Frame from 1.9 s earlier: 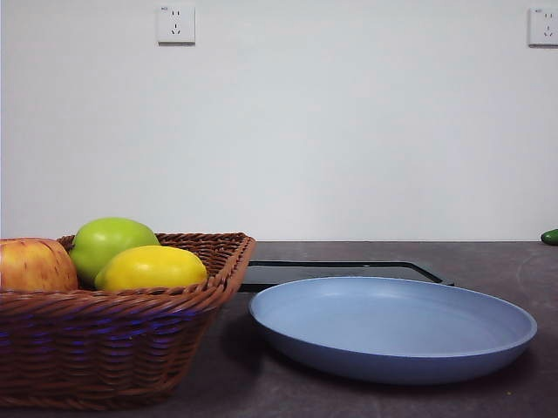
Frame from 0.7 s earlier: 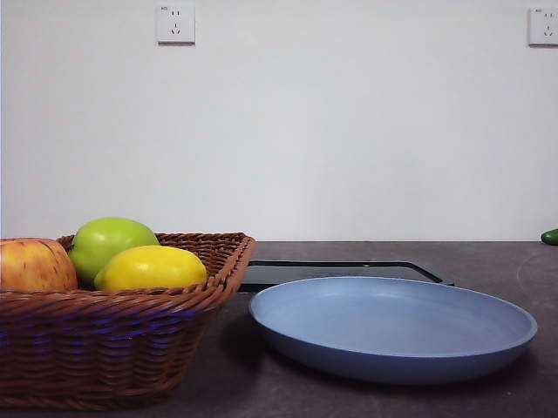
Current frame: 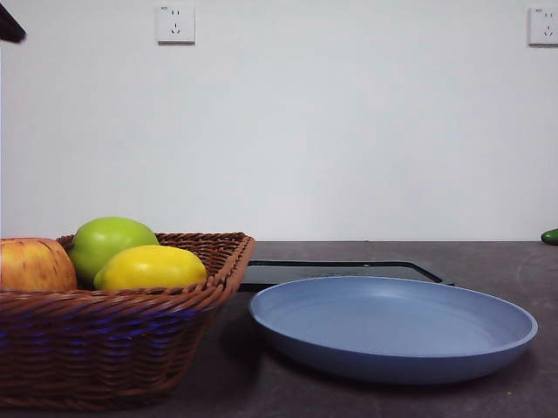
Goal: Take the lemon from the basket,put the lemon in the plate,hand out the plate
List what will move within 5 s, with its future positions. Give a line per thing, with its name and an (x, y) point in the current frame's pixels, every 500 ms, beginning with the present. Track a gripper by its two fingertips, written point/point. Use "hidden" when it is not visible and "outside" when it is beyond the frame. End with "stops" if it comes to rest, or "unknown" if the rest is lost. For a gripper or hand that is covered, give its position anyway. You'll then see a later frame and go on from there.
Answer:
yellow lemon: (152, 274) (152, 274) (152, 274) (152, 274) (152, 274) (152, 274) (152, 274) (166, 244) (244, 98) (337, 70) (384, 128)
blue plate: (393, 329) (393, 329) (393, 329) (394, 330) (412, 254) (419, 191) (440, 168) (443, 172) (443, 199) (418, 196) (402, 188)
left gripper: (51, 0)/(23, 37) (59, 19)/(29, 57) (64, 30)/(33, 67) (64, 30)/(33, 67) (64, 6)/(30, 51) (117, 77)/(98, 95) (161, 231)/(148, 224) (183, 258)/(165, 246) (268, 95)/(223, 95) (369, 63)/(309, 62) (421, 129)/(358, 120)
right gripper: outside outside (485, 293)/(531, 306) (485, 318)/(504, 323) (506, 234)/(518, 241) (517, 173)/(529, 181) (538, 154)/(550, 162) (540, 158)/(552, 166) (539, 182)/(551, 190) (514, 189)/(525, 197) (498, 188)/(510, 196)

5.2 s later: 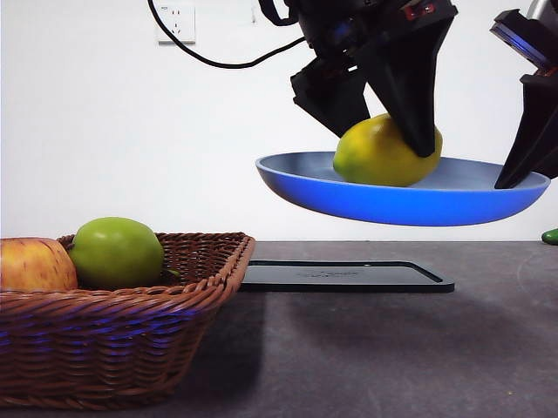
yellow lemon: (388, 152) (417, 170) (368, 209) (363, 250) stops
blue plate: (403, 188) (394, 200) (367, 227) (364, 261) stops
left gripper: (425, 155)/(363, 144) (408, 21)/(349, 53) outside outside outside outside outside (82, 54)/(78, 57) (82, 47)/(78, 50) outside outside
right gripper: (498, 188)/(510, 196) (488, 195)/(499, 203) (443, 221)/(451, 228) (430, 255)/(438, 259) (425, 207)/(473, 212) (428, 48)/(545, 8) outside (454, 63)/(459, 68) (454, 56)/(459, 62) stops

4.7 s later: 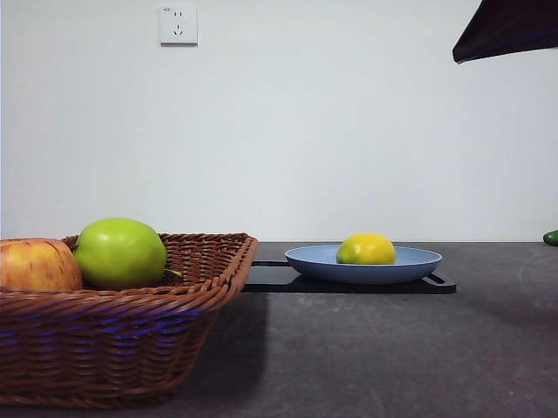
right gripper: (454, 56)/(459, 62) (454, 55)/(459, 61) (455, 54)/(460, 60) (455, 53)/(460, 59) (510, 25)/(515, 30) outside outside outside outside outside outside

